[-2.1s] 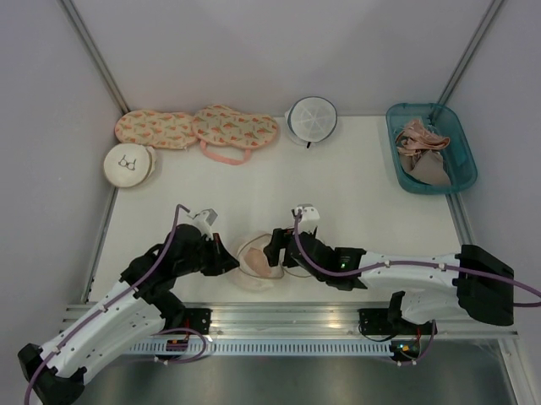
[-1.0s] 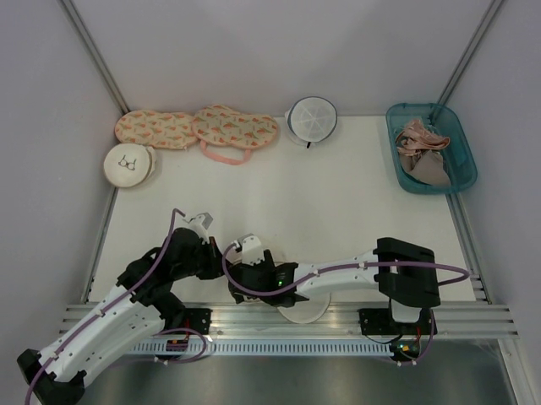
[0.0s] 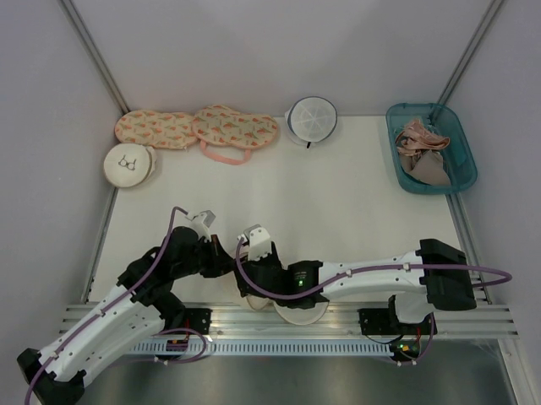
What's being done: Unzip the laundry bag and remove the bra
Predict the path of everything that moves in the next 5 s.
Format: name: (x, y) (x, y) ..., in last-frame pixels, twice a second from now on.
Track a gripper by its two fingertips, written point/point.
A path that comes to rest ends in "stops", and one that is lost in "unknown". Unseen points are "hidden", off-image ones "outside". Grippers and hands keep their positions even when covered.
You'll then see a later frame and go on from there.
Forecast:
round cream mesh laundry bag: (275, 287) (276, 285) (276, 279) (276, 279) (275, 280) (273, 282) (276, 279) (279, 282) (283, 282) (282, 266) (277, 272)
pale pink bra: (254, 277) (255, 276) (251, 275) (251, 275) (251, 274) (254, 267) (258, 262) (259, 267) (263, 270) (267, 258) (265, 243)
robot's right gripper: (238, 277)/(260, 265) (248, 280)/(262, 273) (261, 280)/(274, 272) (267, 274)/(275, 270) (233, 284)/(239, 280) (237, 283)/(247, 277) (246, 277)/(246, 277) (247, 271)/(247, 271) (275, 266)/(275, 266) (277, 262)/(277, 262) (261, 249)/(261, 249)

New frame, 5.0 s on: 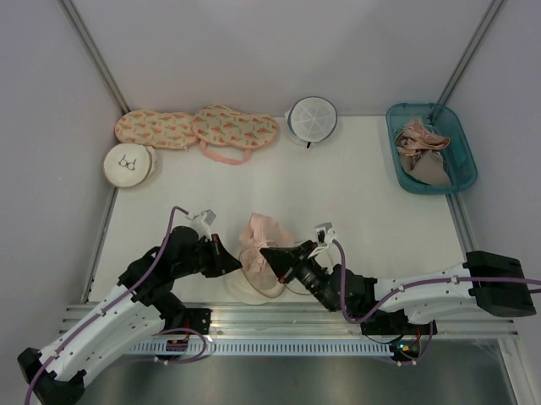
pale pink bra: (265, 242) (302, 204) (381, 133) (413, 142) (425, 146) stops
robot's right gripper: (261, 249)/(261, 249) (296, 197)/(296, 197) (380, 119)/(380, 119) (434, 105)/(434, 105) (433, 127)/(438, 131) (414, 102)/(440, 120) (311, 217)/(339, 218) (285, 273)/(309, 269) (309, 275)/(332, 279) (323, 279)/(326, 280) (322, 271)/(322, 271)

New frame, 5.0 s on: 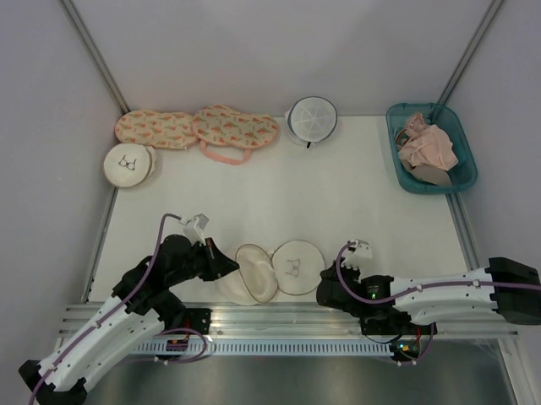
round cream mesh laundry bag: (272, 272) (283, 262) (292, 257) (288, 259) (284, 257) (283, 255) (276, 255) (271, 255) stops
robot's left gripper: (238, 265)/(238, 265) (257, 252)/(257, 252) (263, 244)/(263, 244) (260, 245)/(260, 245) (258, 248)/(258, 248) (260, 248)/(260, 248) (267, 242)/(267, 242) (251, 243)/(267, 238) (238, 246)/(255, 240) (238, 248)/(253, 248) (236, 248)/(246, 258)
robot's right gripper: (323, 273)/(323, 273) (339, 237)/(339, 237) (341, 263)/(353, 265) (326, 269)/(336, 273) (326, 268)/(326, 268) (329, 241)/(329, 241) (274, 249)/(274, 249) (260, 261)/(260, 261) (249, 278)/(267, 251) (277, 262)/(299, 242) (294, 251)/(319, 239)

